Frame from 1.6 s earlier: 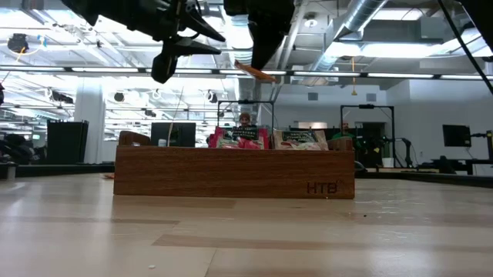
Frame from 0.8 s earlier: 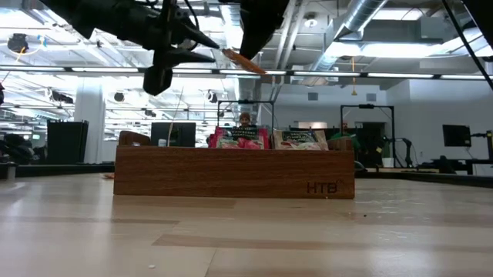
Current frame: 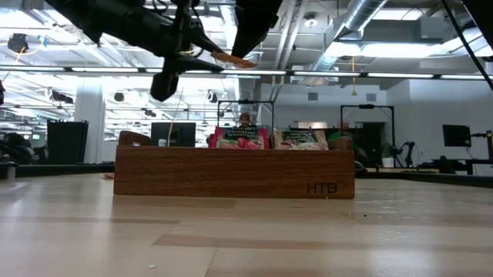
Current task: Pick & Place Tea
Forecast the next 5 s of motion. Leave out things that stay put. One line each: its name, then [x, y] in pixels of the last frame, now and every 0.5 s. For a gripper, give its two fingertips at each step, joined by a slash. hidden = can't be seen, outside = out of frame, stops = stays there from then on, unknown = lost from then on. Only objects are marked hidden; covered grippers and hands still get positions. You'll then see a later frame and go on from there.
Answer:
orange peach tea packet: [234, 60] [235, 63] [235, 66] [214, 76] [194, 87] [173, 97] [179, 126] [179, 137] [179, 141] [181, 139] [181, 145]
robot's left gripper: [225, 68]/[229, 58] [238, 64]/[238, 63] [236, 67]/[236, 67] [220, 75]/[220, 75] [171, 83]/[171, 83] [181, 86]/[181, 86] [191, 116]/[191, 116] [187, 122]/[187, 122] [188, 128]/[188, 128] [190, 126]/[190, 126] [189, 128]/[191, 122]
robot's right gripper: [235, 63]/[235, 63] [238, 64]/[238, 64] [240, 63]/[240, 64] [280, 67]/[275, 72] [304, 47]/[301, 52] [343, 35]/[340, 43] [355, 34]/[352, 43] stops

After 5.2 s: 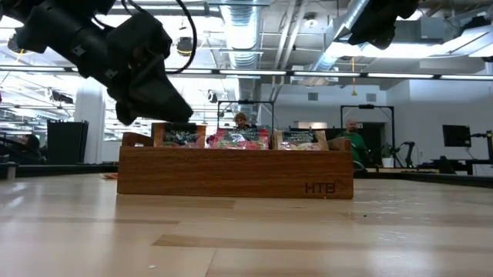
robot's left gripper: [189, 123]/[192, 116] [184, 48]/[187, 41] [169, 71]/[173, 64] [184, 62]/[188, 54] [206, 107]/[211, 100] [228, 118]/[230, 114] [222, 139]/[228, 135] [236, 136]/[245, 132] [234, 161]/[243, 158] [221, 166]/[231, 164] [213, 161]/[219, 161]
robot's right gripper: [352, 35]/[349, 43] [354, 38]/[351, 46] [366, 26]/[364, 33] [378, 42]/[376, 51] [383, 46]/[381, 54] [383, 46]/[381, 54] [383, 46]/[381, 55] [380, 50]/[379, 57] stops

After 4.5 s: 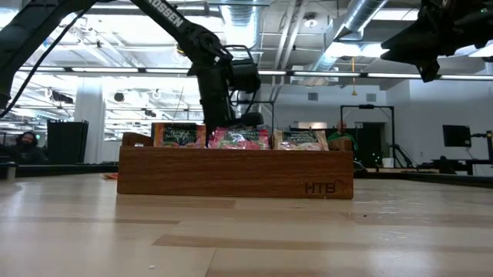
robot's left gripper: [221, 166]/[231, 164] [213, 161]/[219, 161] [213, 158]/[215, 158] [214, 164]/[216, 165] [214, 165]/[215, 165] [206, 165]/[207, 163] [204, 167]/[205, 165] [194, 169]/[193, 168] [219, 161]/[220, 158] [211, 177]/[213, 174] [213, 174]/[218, 172]

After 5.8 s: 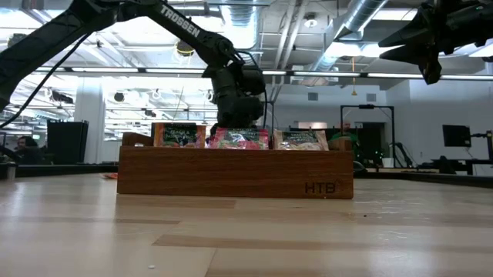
robot's left gripper: [239, 155]/[243, 153] [232, 168]/[236, 165] [226, 169]/[230, 167] [225, 169]/[229, 167] [222, 170]/[227, 168] [214, 174]/[219, 172] [206, 172]/[212, 172] [194, 164]/[201, 164] [216, 147]/[219, 147] [212, 153]/[214, 150] [195, 165]/[196, 164]

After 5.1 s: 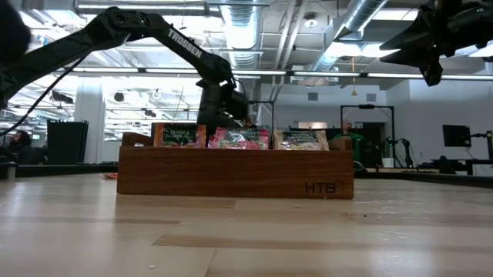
robot's left gripper: [197, 164]/[198, 163] [207, 165]/[207, 164] [209, 165]/[209, 164] [206, 168]/[206, 167] [206, 172]/[206, 172] [206, 174]/[206, 173] [204, 176]/[204, 176] [209, 164]/[209, 164] [212, 164]/[212, 164] stops

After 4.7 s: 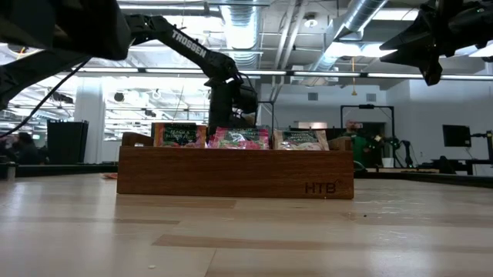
orange peach tea packet: hidden hidden hidden hidden hidden hidden hidden hidden [225, 138] [232, 107] [239, 60]
robot's left gripper: [214, 163]/[214, 163] [213, 163]/[213, 163] [213, 164]/[213, 163] [207, 168]/[207, 167] [205, 177]/[204, 177] [203, 178]/[203, 178] [212, 163]/[212, 163] [216, 148]/[216, 148] [217, 137]/[217, 137] [229, 98]/[229, 98] [236, 38]/[236, 38]

